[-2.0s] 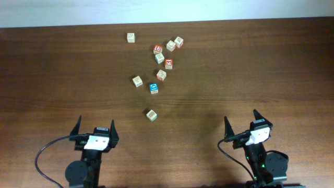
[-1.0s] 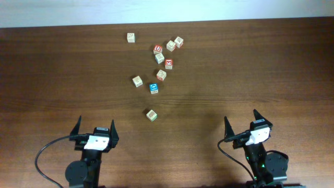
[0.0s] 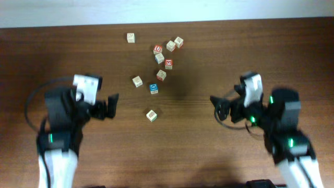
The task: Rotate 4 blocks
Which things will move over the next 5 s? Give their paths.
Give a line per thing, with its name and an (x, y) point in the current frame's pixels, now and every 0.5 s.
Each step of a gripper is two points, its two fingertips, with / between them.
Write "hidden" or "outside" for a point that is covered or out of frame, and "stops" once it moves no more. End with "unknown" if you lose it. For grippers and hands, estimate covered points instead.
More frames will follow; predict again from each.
wooden picture block with green side: (152, 115) (152, 115) hidden hidden (140, 112) (143, 104) stops
blue letter D block: (153, 88) (153, 88) hidden hidden (153, 88) (153, 88) (153, 88) (153, 88) (154, 91) (154, 96) (153, 102)
robot's left gripper: (89, 88)/(116, 94) (124, 93)/(138, 93) (146, 113)/(155, 119) (137, 103)/(146, 103) (137, 106)/(143, 106) (135, 98)/(150, 98) (101, 69)/(120, 64) (86, 77)/(105, 68) stops
robot's right gripper: (212, 97)/(233, 87) (196, 91)/(211, 91) (198, 89)/(214, 92) (199, 89)/(214, 92) (199, 89)/(214, 92) (199, 89)/(214, 92) (166, 76)/(181, 75) (149, 86)/(158, 84) (150, 88)/(156, 87) (152, 97)/(157, 96) (151, 103)/(156, 102)

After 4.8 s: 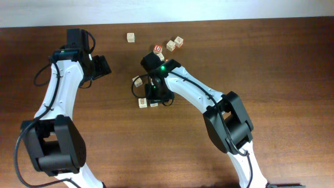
blue letter D block: (154, 102) (150, 102) (149, 102) (149, 102) (148, 103) stops
robot's right gripper: (152, 102)/(157, 101) (147, 103)/(152, 102) (152, 78)/(163, 77) (156, 73)/(165, 75) (160, 88)/(165, 89) (152, 104)/(157, 104) (151, 105)/(160, 104) (166, 105)/(168, 104) (157, 111)/(158, 111) (156, 112)/(156, 112) (161, 101)/(161, 101)

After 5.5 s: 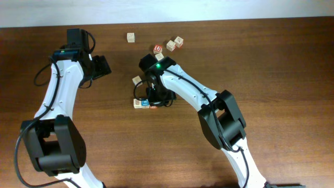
red letter block with green side: hidden hidden hidden (168, 80) (162, 100) (162, 101) (161, 102) stops
robot's left gripper: (86, 79)/(106, 70) (86, 79)/(106, 70) (86, 79)/(106, 70) (86, 79)/(106, 70) (85, 79)/(106, 70) (86, 79)/(106, 70) (86, 79)/(106, 70) (86, 79)/(106, 70) (91, 74)/(101, 71) (101, 79)/(101, 79) (122, 101)/(122, 101)
robot's right gripper: (158, 106)/(159, 106) (161, 67)/(169, 66) (166, 61)/(174, 60) (165, 84)/(170, 84) (157, 100)/(164, 100) (161, 90)/(165, 90) (168, 100)/(169, 100) (164, 102)/(164, 102) (178, 75)/(178, 75) (199, 67)/(200, 67) (178, 90)/(178, 90)

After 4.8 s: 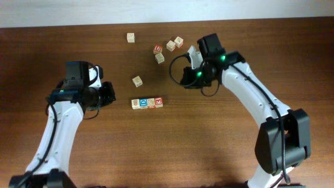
robot's left gripper: (113, 95)/(113, 95) (125, 105)/(125, 105) (125, 103)/(125, 103) (131, 103)/(131, 103) (131, 103)/(131, 103) (133, 101)/(133, 101) (135, 104)/(135, 104) (133, 102)/(133, 102) stops
robot's right gripper: (181, 84)/(181, 84) (172, 96)/(172, 96) (168, 99)/(168, 99) (168, 100)/(168, 100) (165, 102)/(165, 102) (165, 102)/(165, 102) (166, 103)/(166, 103) (164, 104)/(165, 104) (164, 104)/(164, 104) (164, 103)/(164, 103) (162, 102)/(162, 102)

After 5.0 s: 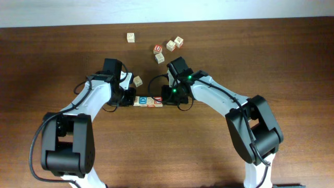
wooden picture block with green side: (136, 101) (145, 102) stops
blue letter D block: (143, 101) (152, 102) stops
wooden block with red side: (150, 102) (160, 102) (161, 101) (166, 100) (167, 100) (167, 100) (167, 100) (167, 100) (167, 100) (163, 101) (159, 102)
red letter block with green side: (158, 102) hidden (165, 97) hidden (181, 98) (181, 98) (180, 98) (179, 97) (177, 97) (171, 99) (166, 100)
robot's left gripper: (132, 102)/(132, 102) (140, 103)/(140, 103) stops
robot's right gripper: (162, 102)/(162, 102) (152, 102)/(152, 102) (167, 97)/(167, 97) (171, 98)/(171, 98) (190, 91)/(191, 91) (181, 99)/(181, 99) (190, 98)/(190, 98) (183, 101)/(183, 101) (185, 95)/(185, 95) (177, 96)/(177, 96) (169, 98)/(170, 98)

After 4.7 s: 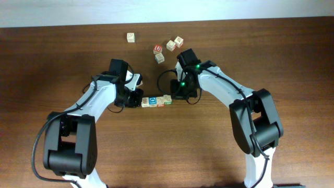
wooden picture block with green side: (145, 102) (143, 103) (143, 102) (142, 102) (142, 102) (140, 101) (139, 100) hidden hidden (148, 101) (149, 101)
wooden block with red side: (160, 101) (158, 102) (158, 102) (157, 102) (157, 102) (155, 102) (153, 101) (147, 99) (141, 98) hidden (219, 104)
red letter block with green side: (168, 100) (165, 101) (165, 102) (165, 102) (164, 102) (162, 101) (161, 100) (153, 96) (154, 96) (185, 112) (185, 112)
robot's left gripper: (140, 103)/(140, 103) (138, 104)/(138, 104) (138, 103)/(138, 103) (135, 100)/(135, 100) (137, 100)/(137, 100) (136, 100)/(136, 100) (135, 99)/(135, 99) (132, 98)/(132, 98) (138, 101)/(138, 101) (144, 103)/(144, 103) (139, 96)/(139, 96)
robot's right gripper: (172, 98)/(172, 98) (170, 100)/(170, 100) (170, 101)/(170, 101) (170, 102)/(170, 102) (169, 102)/(169, 102) (167, 101)/(167, 101) (165, 101)/(165, 101) (161, 99)/(161, 99) (142, 93)/(142, 93) (161, 87)/(161, 87) (198, 104)/(198, 104)

